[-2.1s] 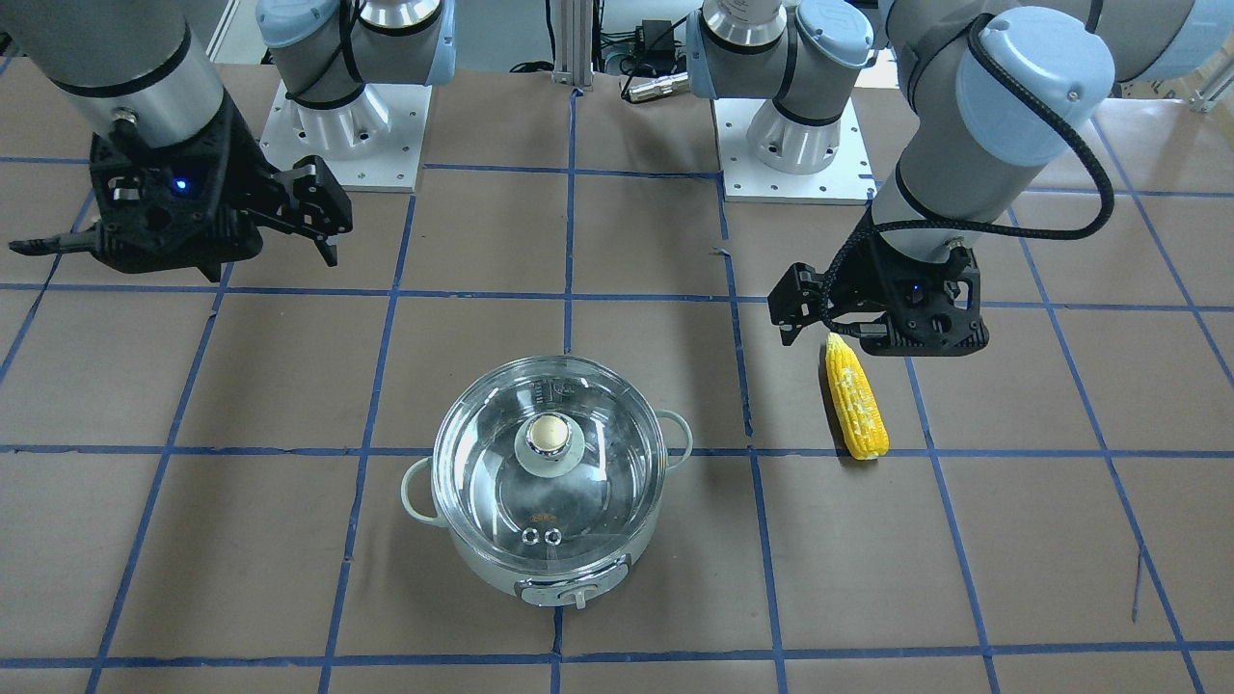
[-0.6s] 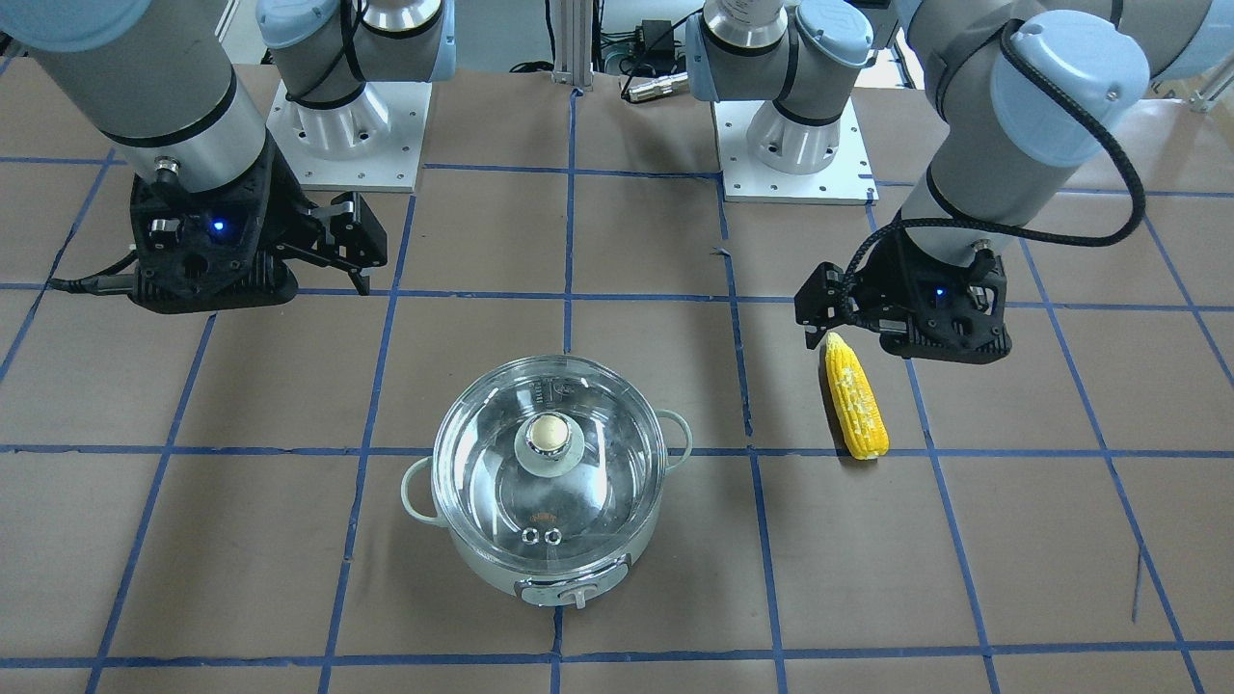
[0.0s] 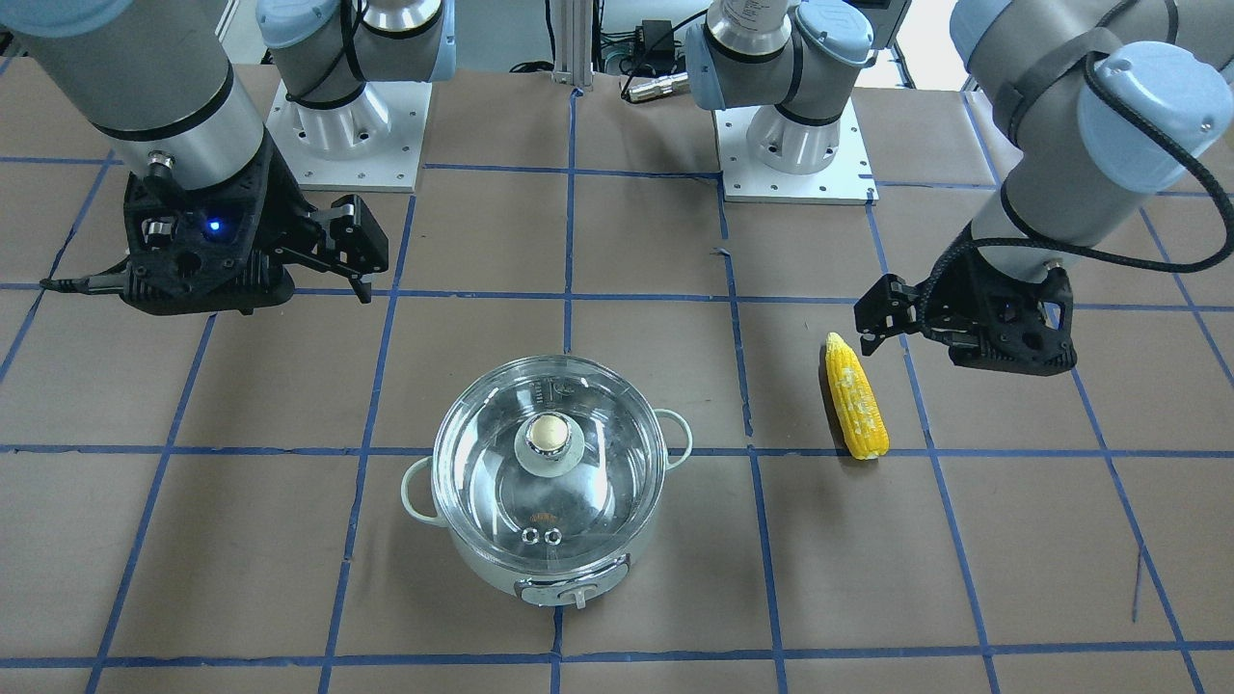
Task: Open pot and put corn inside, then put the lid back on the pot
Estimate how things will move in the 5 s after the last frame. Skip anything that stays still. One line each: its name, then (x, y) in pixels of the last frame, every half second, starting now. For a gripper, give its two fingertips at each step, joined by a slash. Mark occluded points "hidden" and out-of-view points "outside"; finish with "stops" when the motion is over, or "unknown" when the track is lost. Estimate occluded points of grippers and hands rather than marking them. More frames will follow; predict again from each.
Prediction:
glass pot lid: (550, 455) (550, 455) (550, 455) (550, 455) (550, 455) (550, 455) (520, 454) (457, 453) (395, 451) (218, 413) (54, 378)
robot's left gripper: (960, 360)/(879, 350) (972, 386)/(896, 377) (981, 402)/(912, 396) (954, 401)/(887, 407) (900, 424)/(834, 434) (901, 436)/(835, 441) (908, 428)/(844, 435) (899, 419)/(837, 427) (891, 419)/(838, 427) (883, 424)/(857, 430) (863, 418)/(846, 421)
robot's right gripper: (373, 301)/(267, 313) (442, 323)/(339, 337) (524, 377)/(428, 390) (574, 415)/(483, 427) (590, 423)/(505, 432) (586, 429)/(516, 432) (573, 437)/(526, 439) (568, 422)/(519, 424) (432, 419)/(377, 421) (207, 396)/(143, 397) (68, 349)/(4, 348)

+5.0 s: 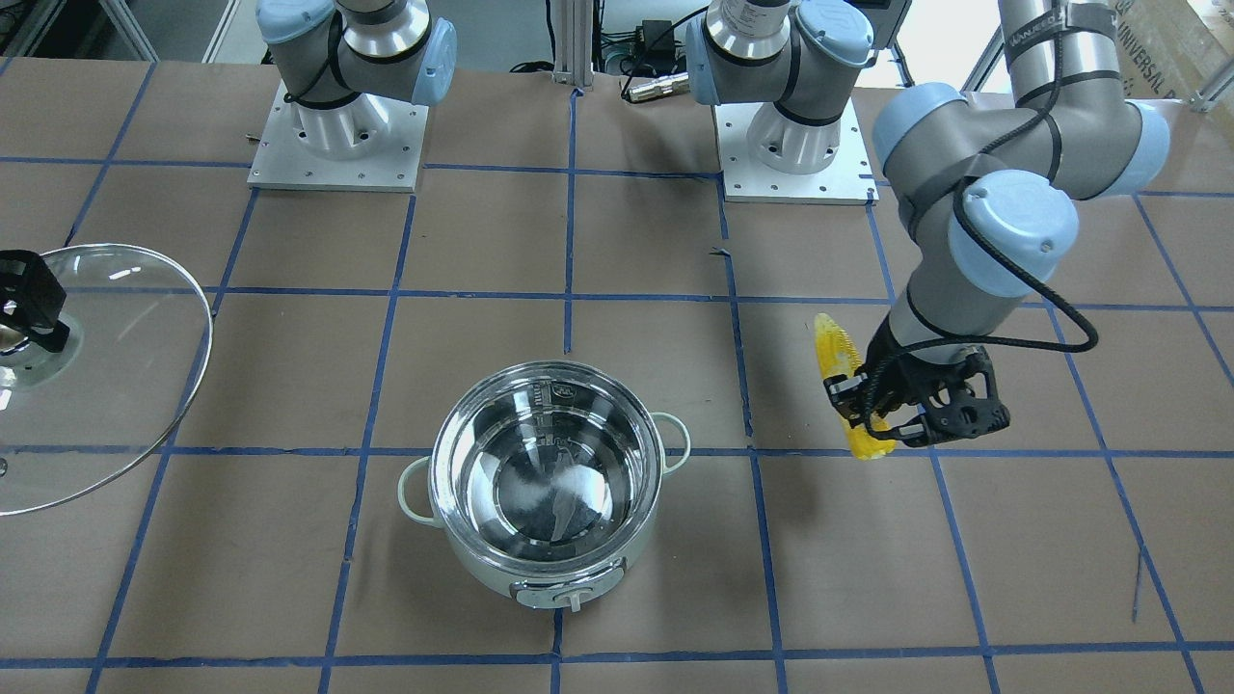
glass pot lid: (54, 378) (54, 377) (54, 376) (54, 376) (54, 376) (77, 377) (116, 380) (163, 384) (287, 406) (411, 428) (528, 449)
yellow corn cob: (850, 387) (733, 403) (616, 419) (559, 433) (559, 447) (559, 460) (559, 473) (559, 484) stops
robot's left gripper: (869, 418)/(854, 422) (700, 425)/(682, 429) (580, 435)/(560, 437) (569, 452)/(550, 455) (573, 466)/(552, 468) (602, 466)/(532, 474) (709, 483)/(619, 486) (860, 443)/(771, 445) (920, 390)/(831, 395) (906, 354)/(820, 359) (897, 320)/(813, 324)
robot's right gripper: (69, 349)/(5, 348) (67, 349)/(4, 348) (69, 346)/(7, 345) (71, 346)/(8, 345) (70, 347)/(7, 346) (70, 346)/(7, 346) (65, 345)/(2, 345) (198, 348)/(135, 351) (412, 379)/(355, 381) (523, 406)/(472, 407) (565, 421)/(517, 423)

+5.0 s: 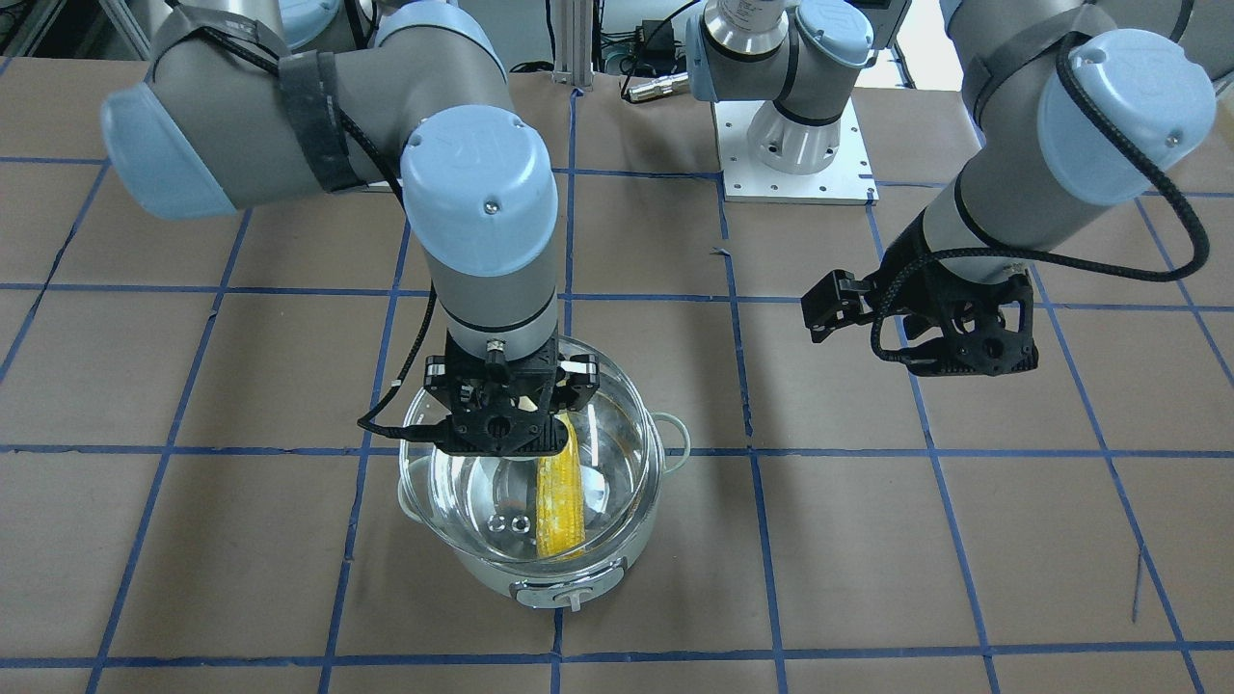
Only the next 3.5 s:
robot's left gripper: (898, 321)/(814, 325) (882, 287)/(800, 290) (879, 296)/(798, 299) (883, 301)/(798, 304) (884, 303)/(800, 305) (883, 304)/(799, 306) (888, 291)/(803, 294) (887, 265)/(802, 267)
robot's right gripper: (565, 421)/(516, 423) (570, 426)/(522, 428) (574, 435)/(527, 436) (573, 437)/(526, 438) (577, 435)/(518, 437) (553, 429)/(460, 431) (376, 312)/(270, 321) (336, 263)/(232, 273)

